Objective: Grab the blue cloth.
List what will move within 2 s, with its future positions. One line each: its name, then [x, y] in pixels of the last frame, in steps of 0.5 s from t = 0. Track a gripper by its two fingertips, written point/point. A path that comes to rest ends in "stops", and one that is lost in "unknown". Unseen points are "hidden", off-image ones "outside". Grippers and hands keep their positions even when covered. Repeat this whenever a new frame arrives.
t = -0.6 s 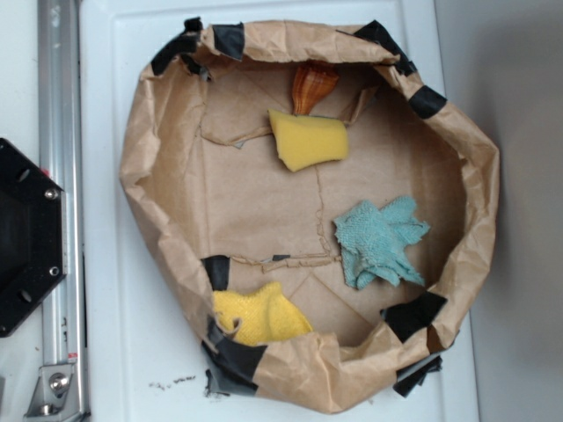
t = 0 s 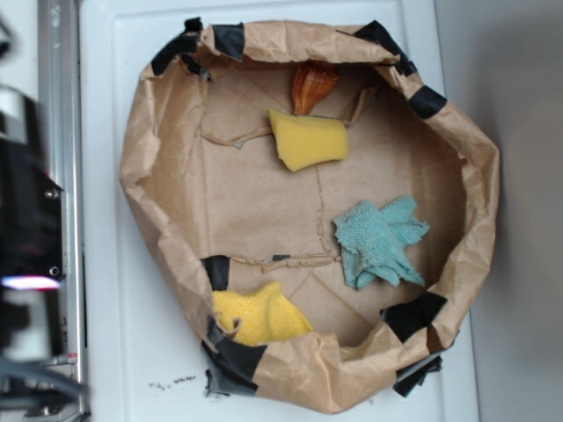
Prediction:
black robot gripper: outside [246, 165]/[239, 303] [336, 163]/[322, 289] [376, 162]/[356, 275] [369, 174]/[351, 281]

